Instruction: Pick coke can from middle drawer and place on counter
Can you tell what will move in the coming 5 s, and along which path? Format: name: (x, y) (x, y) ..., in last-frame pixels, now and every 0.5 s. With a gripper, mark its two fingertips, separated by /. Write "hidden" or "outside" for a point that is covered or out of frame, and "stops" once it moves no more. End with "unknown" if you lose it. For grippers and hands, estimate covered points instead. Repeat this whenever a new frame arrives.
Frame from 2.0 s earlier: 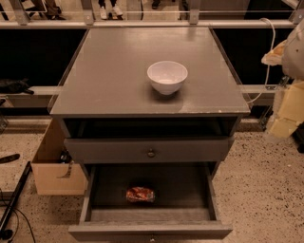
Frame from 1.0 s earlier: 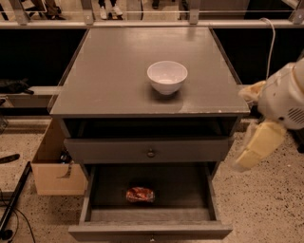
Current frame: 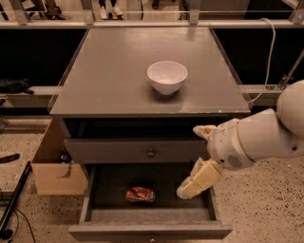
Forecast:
robot gripper with yellow fingers: (179, 195)/(194, 129) (165, 216)/(186, 154) (159, 226)/(183, 170) (156, 225)/(181, 178) (152, 221)/(177, 178) (148, 222)/(172, 182) (145, 224)/(167, 186) (138, 220)/(159, 182) (133, 216)/(153, 180) (133, 214)/(153, 181) (133, 212)/(150, 182)

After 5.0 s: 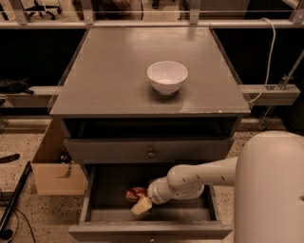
red coke can: (141, 195) (137, 196) (133, 197) (136, 198) (138, 199) (142, 200) (150, 199) (156, 200) (165, 209) (168, 207) (168, 207)
robot gripper with yellow fingers: (133, 212)/(150, 182) (133, 208)/(146, 186) (134, 205)/(142, 190) (135, 202)/(142, 189) (137, 199)/(142, 189) (139, 196)/(144, 188) (144, 193)/(149, 186) (150, 186)/(152, 183) (152, 183)/(153, 181) (153, 186)/(156, 181) (156, 195)/(163, 181)

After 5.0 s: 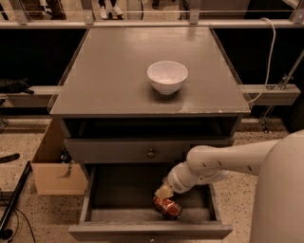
robot gripper with yellow fingers: (156, 195)/(163, 181) (158, 210)/(173, 182) (159, 222)/(177, 181) (160, 222)/(178, 182) (164, 223)/(181, 185) (162, 217)/(179, 182) (160, 213)/(178, 180) (160, 214)/(177, 184) (160, 217)/(177, 188) (161, 215)/(176, 191) (164, 211)/(174, 196)

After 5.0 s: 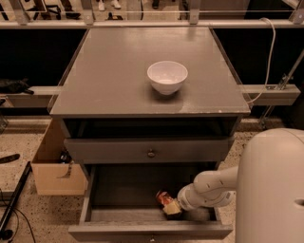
red coke can: (169, 203) (170, 202) (171, 200) (173, 201) (179, 203) (189, 204) (195, 199) (192, 194) (181, 177) (169, 158) (166, 155)
robot gripper with yellow fingers: (164, 211)/(174, 196) (165, 210)/(175, 196) (166, 208)/(175, 196) (168, 210)/(177, 196) (173, 214)/(185, 196) (182, 217)/(198, 196) (187, 213)/(205, 190) (183, 208)/(201, 184) (172, 191)/(189, 165) (161, 172)/(177, 144) (157, 170)/(174, 141)

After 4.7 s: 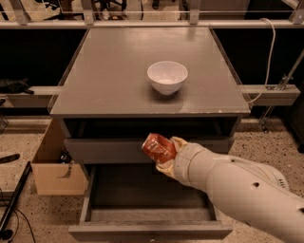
red coke can: (165, 152) (166, 157) (160, 153) (152, 137) (146, 129) (142, 125) (138, 120) (124, 103) (106, 78) (107, 72) (113, 78)
robot gripper with yellow fingers: (157, 167)/(173, 138) (158, 172)/(174, 142) (152, 168)/(167, 139) (146, 153)/(159, 122) (142, 145)/(153, 113) (139, 140)/(149, 108) (137, 136)/(144, 103) (122, 118)/(130, 89) (106, 93)/(115, 69) (107, 87)/(116, 63) (114, 93)/(122, 70)

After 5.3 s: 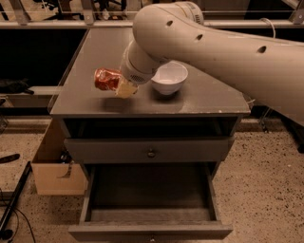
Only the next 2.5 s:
red coke can: (116, 81) (116, 83) (117, 84) (117, 86) (119, 90) (123, 88)
robot gripper with yellow fingers: (117, 96)/(124, 73) (116, 98)/(124, 74) (116, 99)/(125, 76) (116, 100)/(125, 75) (116, 104)/(126, 73) (117, 112)/(127, 67)

